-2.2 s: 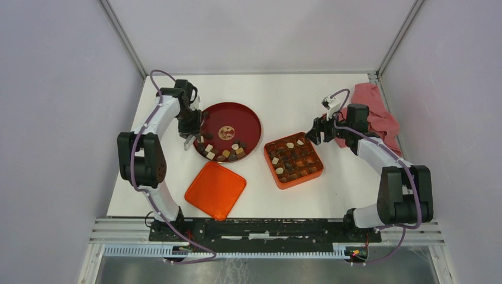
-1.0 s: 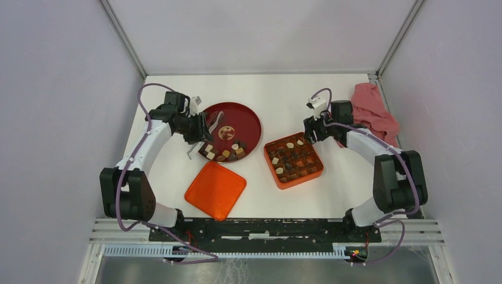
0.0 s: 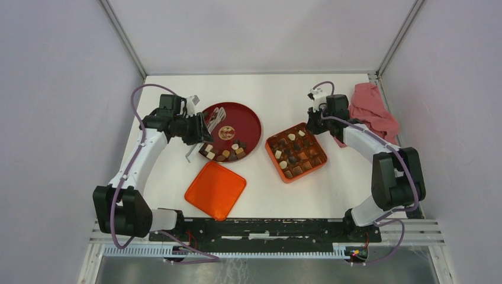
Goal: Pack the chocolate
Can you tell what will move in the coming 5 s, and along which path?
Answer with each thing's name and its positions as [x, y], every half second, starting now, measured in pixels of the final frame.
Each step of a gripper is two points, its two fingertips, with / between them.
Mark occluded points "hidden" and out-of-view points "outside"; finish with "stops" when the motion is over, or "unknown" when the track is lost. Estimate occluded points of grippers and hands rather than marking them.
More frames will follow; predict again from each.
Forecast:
metal tongs: [205, 133] [206, 133] [211, 139] [236, 147] [253, 156] [262, 161] [271, 167] [273, 169] [274, 168] [236, 145] [205, 139]
orange chocolate box: [296, 152] [295, 137] [294, 151] [293, 158] stops
robot's left gripper: [208, 142]/[213, 141] [208, 141]/[213, 140] [211, 146]/[216, 145] [239, 155]/[243, 156] [258, 171]/[263, 173] [269, 177]/[274, 179] [270, 176]/[275, 178] [271, 176]/[276, 178] [271, 174]/[277, 177] [249, 148]/[255, 150] [205, 147]/[212, 146]
robot's right gripper: [307, 127]/[307, 127] [306, 109]/[306, 109] [303, 122]/[303, 122] [305, 134]/[305, 134] [303, 134]/[306, 133] [301, 134]/[307, 133] [300, 134]/[307, 133] [300, 134]/[307, 132] [300, 134]/[307, 132] [297, 133]/[310, 129] [300, 131]/[314, 125]

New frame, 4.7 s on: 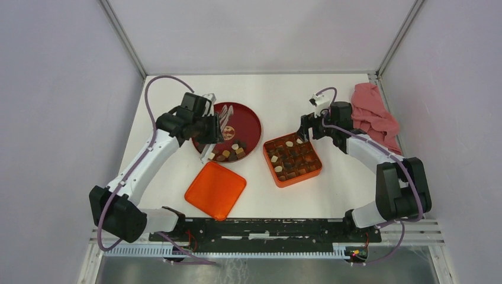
metal tongs: [217, 133] [201, 140] [194, 140] [196, 142] [197, 144] [198, 146] [200, 145] [200, 145] [199, 146] [199, 145] [200, 142]
robot's left gripper: [217, 141]/[224, 141] [198, 149]/[205, 148] [193, 148]/[201, 148] [195, 151]/[204, 150] [196, 154]/[205, 153] [197, 155]/[206, 154] [200, 153]/[207, 152] [197, 156]/[206, 155] [197, 157]/[205, 156] [198, 156]/[206, 154] [200, 150]/[208, 149]

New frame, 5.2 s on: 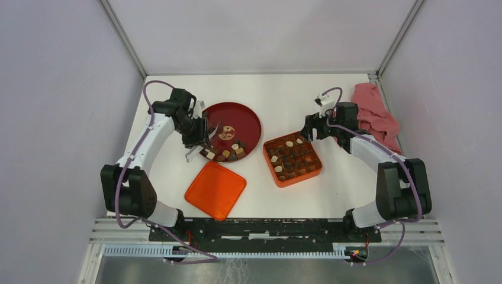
metal tongs: [202, 141] [211, 141] [219, 142] [230, 142] [249, 144] [267, 146] [282, 153] [287, 155] [281, 156] [255, 146] [223, 140]
orange chocolate box: [293, 159] [294, 158] [296, 157] [297, 155] [298, 147] [299, 142] [300, 148] [300, 150] [299, 153] [298, 158] [296, 153]
dark chocolate piece: [215, 126] [227, 124] [238, 122] [252, 121] [274, 122] [294, 124] [309, 135] [314, 139] hidden [307, 151] [305, 145]
robot's left gripper: [204, 150]/[211, 149] [215, 149]/[221, 149] [217, 151]/[224, 150] [230, 151]/[236, 151] [246, 147]/[252, 147] [266, 155]/[272, 157] [280, 162]/[286, 164] [287, 163]/[292, 165] [283, 165]/[288, 167] [257, 153]/[263, 154] [223, 148]/[228, 148]
robot's right gripper: [300, 133]/[314, 126] [302, 136]/[313, 130] [303, 137]/[307, 135] [308, 131]/[308, 131] [310, 116]/[310, 116] [310, 115]/[310, 115] [309, 123]/[309, 123] [309, 125]/[309, 125] [309, 127]/[309, 127] [309, 135]/[310, 135] [304, 127]/[304, 126]

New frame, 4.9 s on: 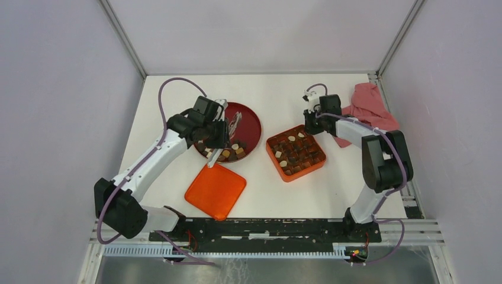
metal tongs: [224, 140] [218, 140] [215, 140] [206, 137] [197, 134] [194, 130] [194, 128] stops
robot's left gripper: [226, 147]/[231, 147] [217, 148]/[222, 149] [216, 148]/[221, 148] [206, 145]/[212, 145] [197, 139]/[202, 138] [194, 137]/[199, 137] [192, 134]/[197, 135] stops
robot's right gripper: [305, 130]/[306, 129] [294, 121]/[295, 120] [287, 133]/[290, 123] [284, 122]/[289, 108] [282, 135]/[287, 122] [285, 130]/[290, 119] stops

